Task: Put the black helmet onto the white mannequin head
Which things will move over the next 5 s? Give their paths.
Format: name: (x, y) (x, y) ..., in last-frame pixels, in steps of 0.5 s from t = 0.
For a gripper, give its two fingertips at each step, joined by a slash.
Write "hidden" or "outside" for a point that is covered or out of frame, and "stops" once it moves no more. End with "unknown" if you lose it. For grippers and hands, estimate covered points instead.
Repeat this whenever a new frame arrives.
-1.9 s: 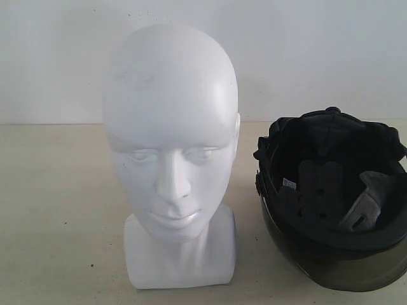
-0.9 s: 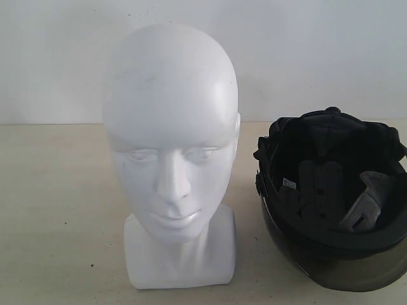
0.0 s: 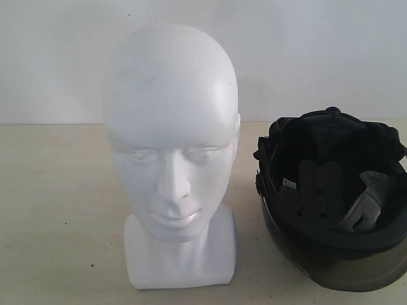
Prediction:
black helmet with tinted visor: (336, 200) (336, 200) (336, 200) (336, 200) (340, 200) (341, 200) (341, 200) (343, 199) stops
right gripper: outside outside (379, 114)/(384, 133) (361, 121)/(369, 137) (353, 116)/(366, 135) (351, 109)/(375, 128) (352, 119)/(364, 140) (348, 121)/(356, 140) (348, 117)/(356, 135) (347, 115)/(355, 134) (346, 113)/(355, 132)

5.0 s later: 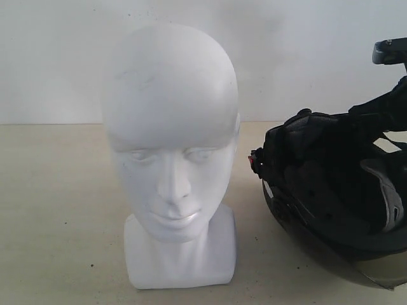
black helmet with tinted visor: (346, 198) (346, 198) (346, 198) (346, 198) (346, 198) (346, 198) (346, 198) (348, 197) (357, 190) (369, 171) (382, 115)
right gripper: (346, 113)/(355, 132) (331, 140)/(343, 159) (317, 166)/(331, 187) (303, 187)/(320, 208) (287, 190)/(306, 213) (268, 202)/(286, 225) (258, 204)/(274, 229) (254, 201)/(274, 224) (259, 186)/(287, 205) (272, 155)/(307, 171) (299, 95)/(332, 111)

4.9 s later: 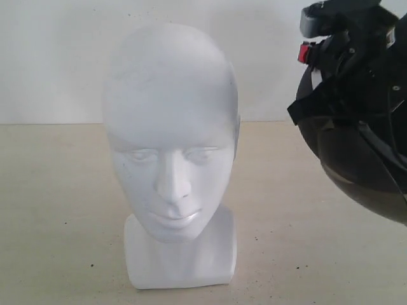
black helmet with tinted visor: (380, 128) (390, 61) (399, 27) (403, 39) (404, 52) (345, 32) (251, 11) (129, 5) (62, 12) (36, 27) (15, 45)
right gripper: (290, 113)/(324, 128) (334, 22)/(362, 39) outside outside outside outside outside outside outside outside outside

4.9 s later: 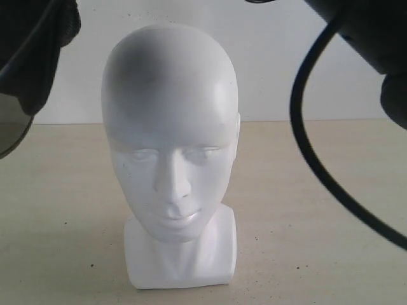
black helmet with tinted visor: (13, 41) (25, 60) (49, 66) (83, 70) (92, 44) (83, 29) (93, 39) (110, 48) (127, 52) (147, 65) (151, 68)
right gripper: outside outside (172, 3)/(186, 22) (210, 3)/(219, 22) outside outside outside (216, 1)/(222, 18) (234, 5)/(237, 33) (259, 13)/(258, 51) (266, 15)/(262, 54)

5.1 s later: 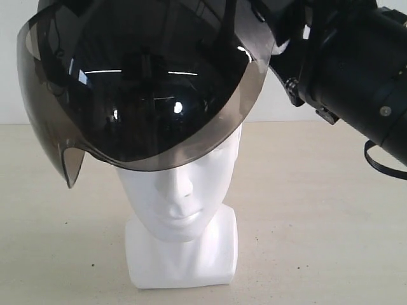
black helmet with tinted visor: (151, 69) (156, 73) (159, 74) (162, 76) (167, 83) (166, 92) (163, 103) (161, 112) (159, 111) stops
right gripper: (267, 16)/(263, 54) (279, 23)/(269, 61) (284, 27)/(271, 64) (285, 31)/(275, 67) (281, 32)/(282, 67) (290, 31)/(299, 63) (303, 30)/(319, 59) (319, 36)/(340, 61) (348, 72)/(364, 86) (333, 104)/(358, 118) (292, 80)/(322, 101)
left gripper: outside outside outside outside outside outside outside (162, 0)/(155, 5) (175, 0)/(167, 7) (179, 0)/(170, 6) (172, 0)/(163, 4)

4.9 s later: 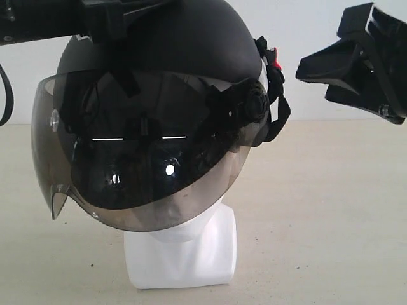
right gripper: (296, 75)/(326, 96) (277, 99)/(308, 122) (271, 116)/(290, 130) (268, 120)/(283, 132) (268, 109)/(284, 126) (266, 111)/(286, 129) (262, 123)/(280, 140) (261, 123)/(275, 133) (264, 130)/(275, 137) (266, 118)/(291, 135) (268, 112)/(297, 126)

